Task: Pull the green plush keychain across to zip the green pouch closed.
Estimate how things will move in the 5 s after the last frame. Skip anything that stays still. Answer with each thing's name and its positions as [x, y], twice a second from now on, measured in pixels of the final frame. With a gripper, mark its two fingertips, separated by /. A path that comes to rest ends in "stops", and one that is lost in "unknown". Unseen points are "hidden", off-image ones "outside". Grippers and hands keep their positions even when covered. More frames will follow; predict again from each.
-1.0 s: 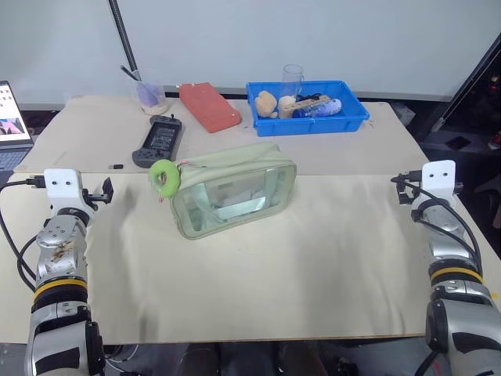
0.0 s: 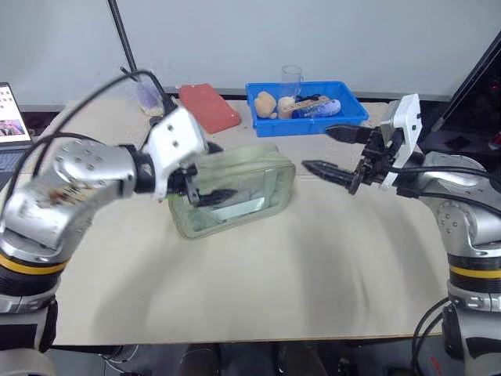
green pouch with clear window: [233, 190] [242, 190] [262, 197] [263, 197] [260, 197] [256, 197] stops
green plush ring keychain: [164, 178] [174, 172] hidden hidden hidden [195, 161] [194, 161] [193, 162] [204, 160] [220, 160] [235, 161]
left gripper: [225, 151]/[238, 191] [221, 164]/[234, 189] [247, 180]/[249, 188] [256, 162]/[254, 197] [253, 165]/[253, 213] [176, 142]/[200, 176] [169, 149]/[192, 178] [179, 158]/[196, 179] [187, 165]/[196, 183] [190, 169]/[200, 196] [194, 173]/[205, 208]
right gripper: [324, 130]/[301, 163] [291, 144]/[274, 185] [311, 155]/[295, 194] [324, 170]/[306, 208] [322, 184]/[313, 203] [318, 191]/[314, 196] [318, 192]/[314, 197] [318, 192]/[314, 197] [317, 191]/[313, 196] stops

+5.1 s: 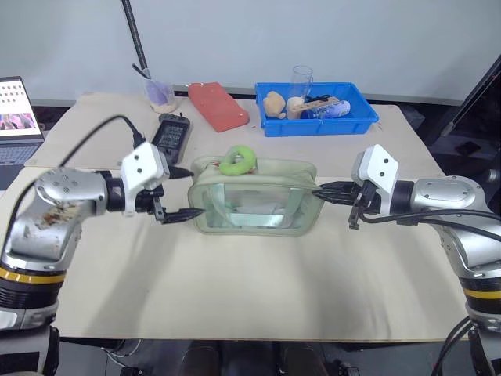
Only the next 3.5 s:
green plush ring keychain: [238, 161] [238, 161] [238, 161] [239, 164] [240, 163] [267, 177] [295, 199] [319, 216]
left gripper: [194, 174]/[206, 211] [200, 182]/[206, 200] [204, 187]/[205, 190] [204, 187]/[207, 190] [204, 187]/[206, 190] [200, 181]/[204, 191] [195, 173]/[202, 191] [174, 157]/[193, 189]
right gripper: [315, 187]/[312, 193] [311, 147]/[301, 166] [305, 97]/[287, 132] [249, 137]/[233, 164] [246, 152]/[241, 157] [280, 156]/[272, 163] [316, 168]/[304, 176] [362, 159]/[342, 175]

